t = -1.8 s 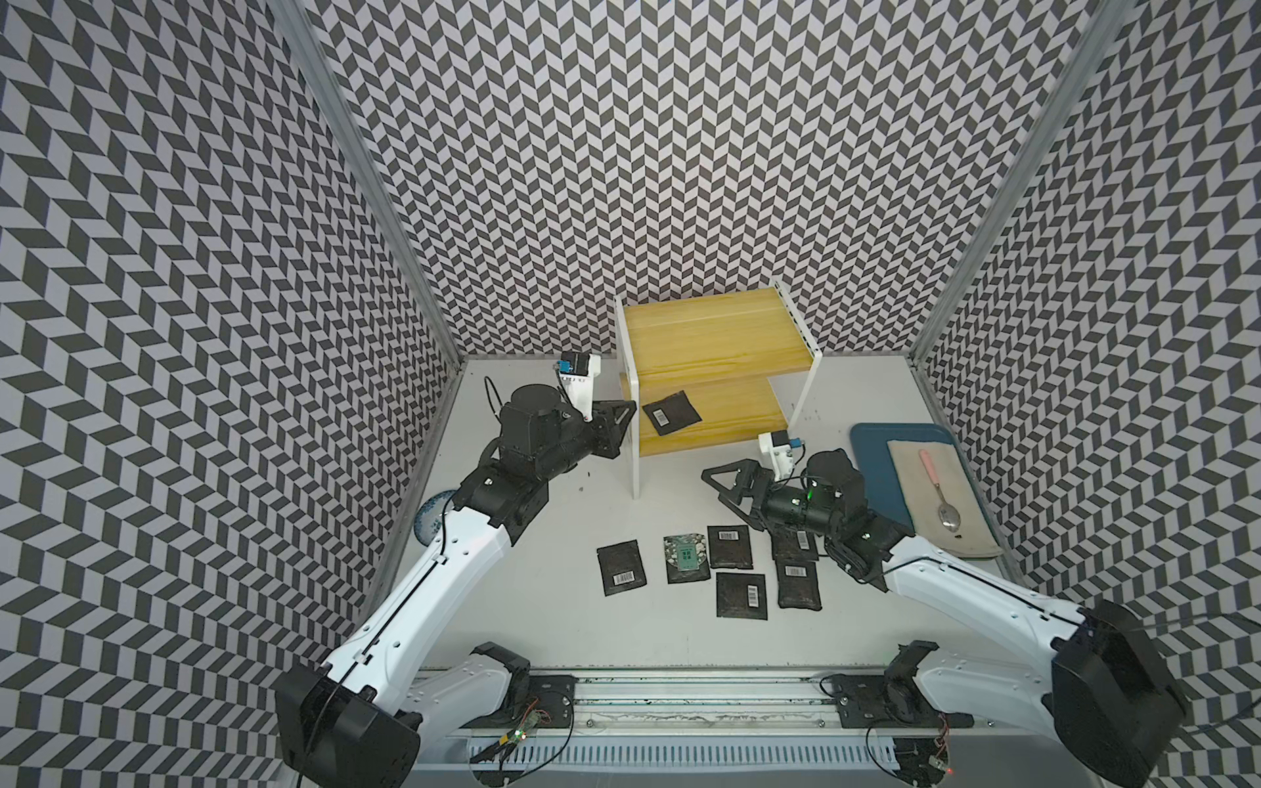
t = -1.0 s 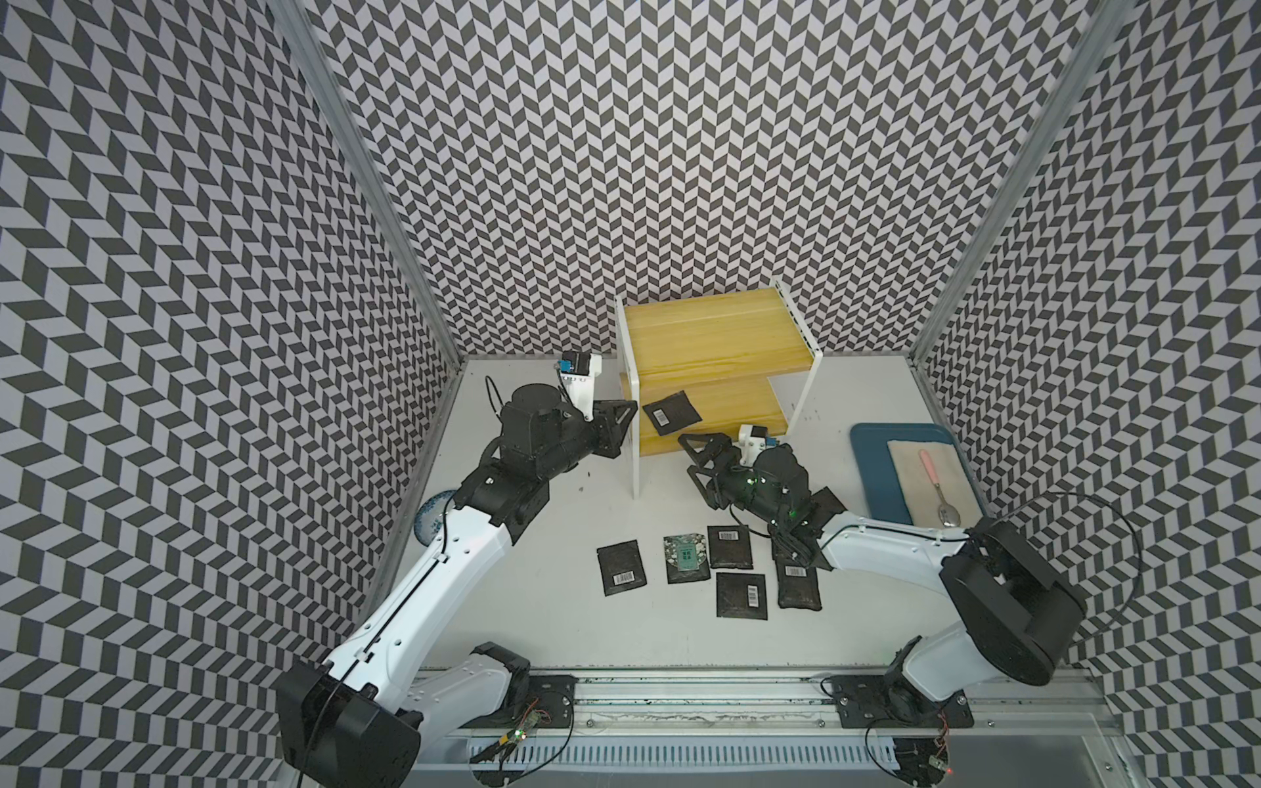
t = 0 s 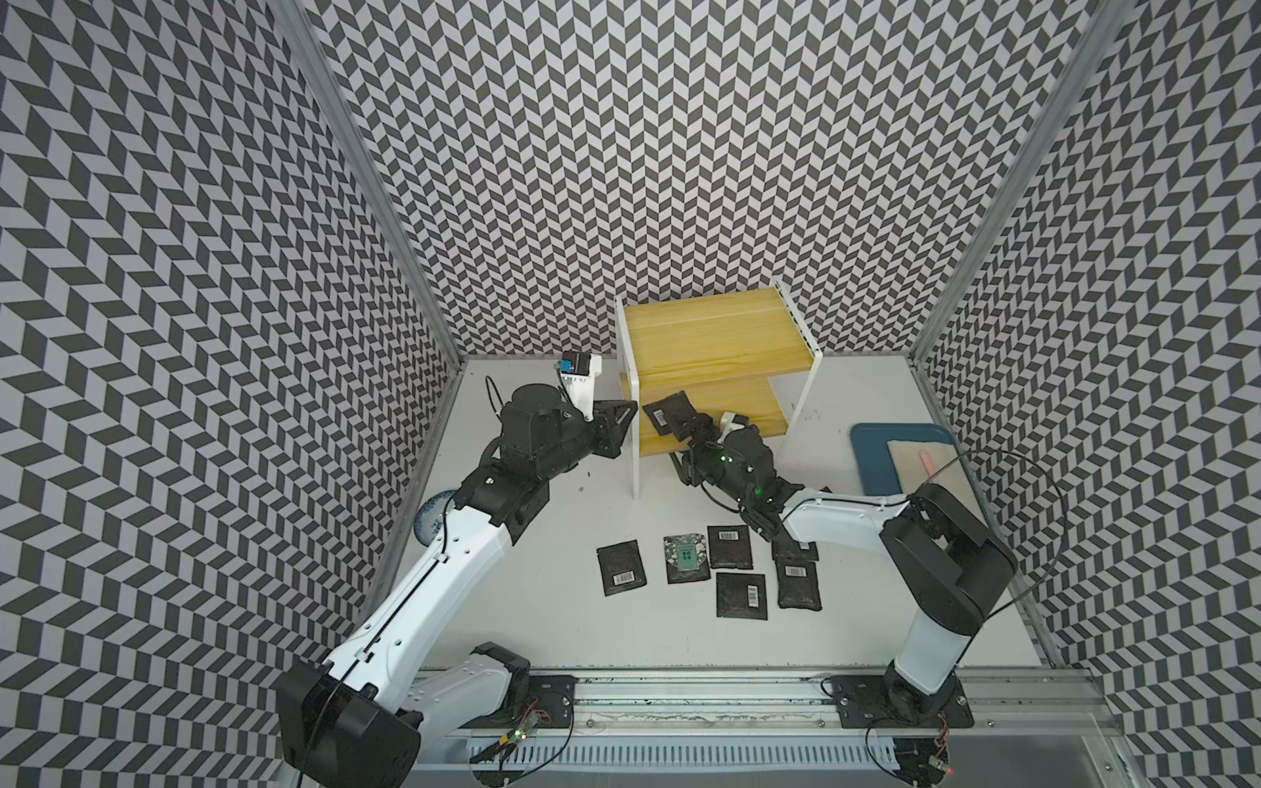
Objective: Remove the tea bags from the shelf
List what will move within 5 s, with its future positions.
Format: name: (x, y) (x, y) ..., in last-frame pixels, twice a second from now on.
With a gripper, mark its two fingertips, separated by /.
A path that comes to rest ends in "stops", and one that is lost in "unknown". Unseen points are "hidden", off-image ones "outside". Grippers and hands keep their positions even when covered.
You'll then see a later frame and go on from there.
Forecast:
robot's right gripper: (665, 414)/(667, 445) (664, 416)/(666, 440) (669, 426)/(673, 456) (682, 458)/(690, 470) (696, 428)/(699, 431) (690, 408)/(704, 419) (682, 403)/(696, 412) (661, 407)/(673, 414) (665, 408)/(684, 416) (679, 398)/(713, 411) (653, 401)/(687, 409)

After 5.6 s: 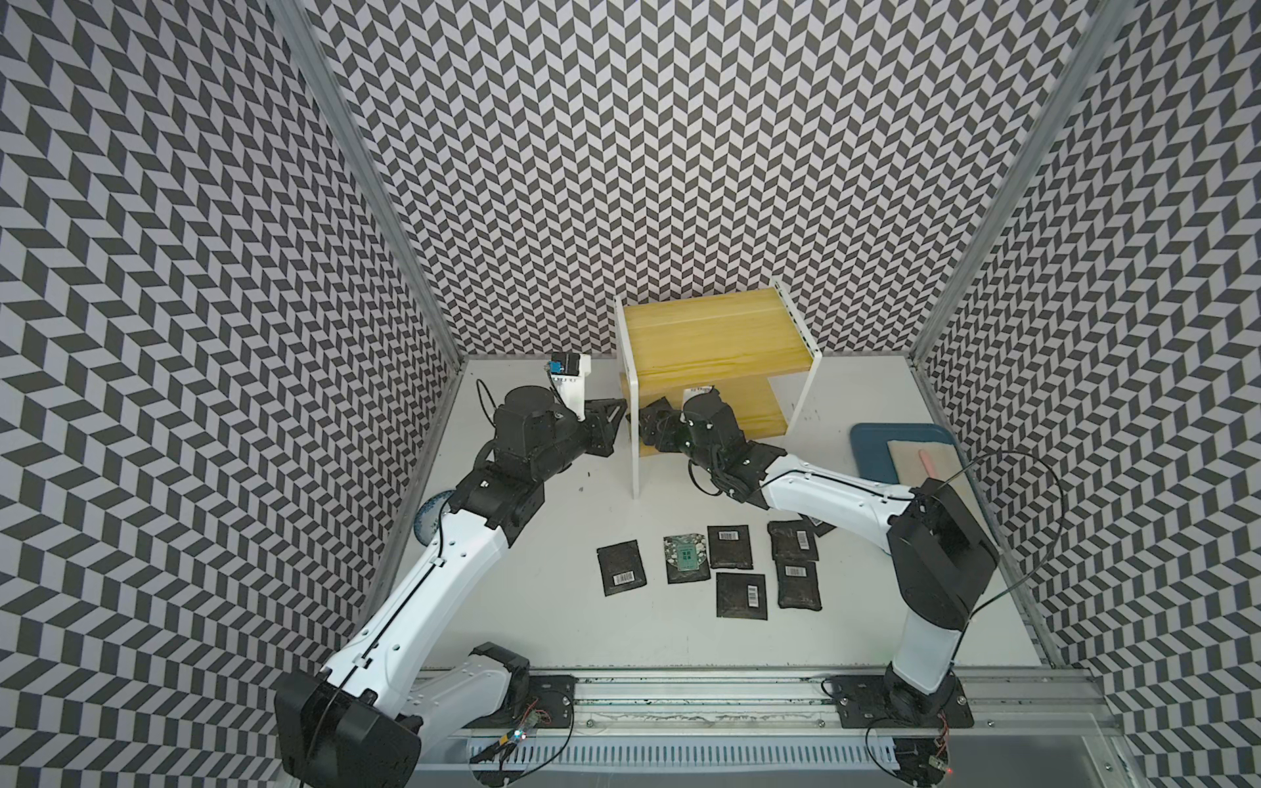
black tea bag with white label: (656, 418) (650, 419) (650, 420) (650, 420) (650, 420) (650, 420) (649, 419) (637, 414) (604, 419) (610, 483) (649, 556)
robot's left gripper: (616, 402)/(626, 403) (607, 401)/(622, 403) (585, 396)/(605, 396) (592, 423)/(611, 417) (611, 428)/(628, 419) (620, 418)/(629, 413) (626, 418)/(628, 416) (614, 403)/(614, 403) (574, 407)/(575, 407) (578, 473)/(579, 473) (630, 538)/(631, 538)
robot's right gripper: (639, 412)/(674, 415) (634, 412)/(667, 416) (651, 419)/(684, 424) (674, 422)/(707, 427) (679, 421)/(712, 425) (678, 421)/(711, 426) (678, 421)/(711, 426) (681, 421)/(713, 426) (689, 417)/(721, 422) (712, 427)/(745, 431) (741, 428)/(775, 435)

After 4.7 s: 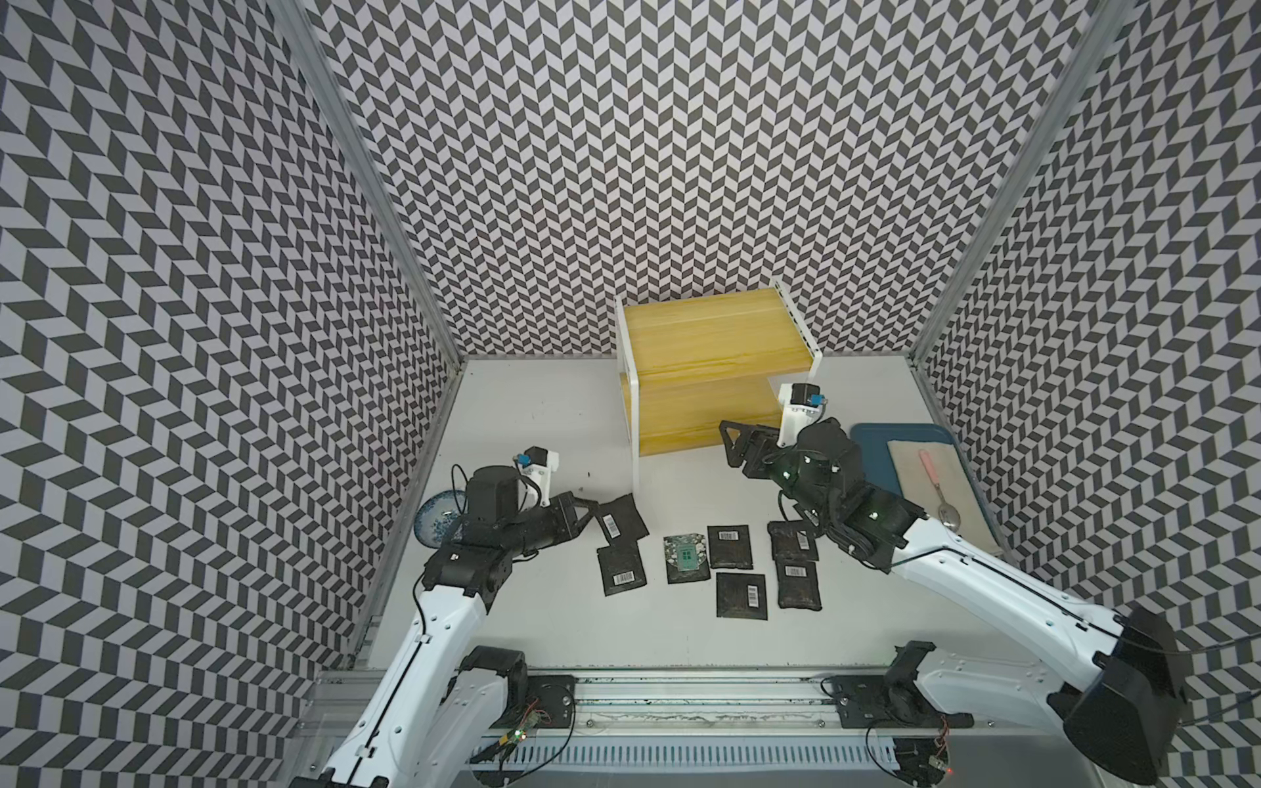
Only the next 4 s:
black tea bag with white label: (621, 520) (668, 579) (676, 593) (681, 600) stops
robot's left gripper: (599, 507)/(599, 507) (647, 557)/(648, 557) (660, 572)/(660, 572) (666, 581)/(667, 581) (651, 574)/(662, 573) (620, 511)/(641, 507) (556, 440)/(604, 430) (496, 423)/(547, 413) (489, 461)/(538, 454)
robot's right gripper: (723, 423)/(756, 428) (748, 432)/(781, 440) (752, 432)/(785, 441) (756, 436)/(789, 445) (758, 436)/(790, 446) (771, 435)/(807, 446) (822, 404)/(868, 422) (879, 423)/(932, 448) (877, 463)/(930, 487)

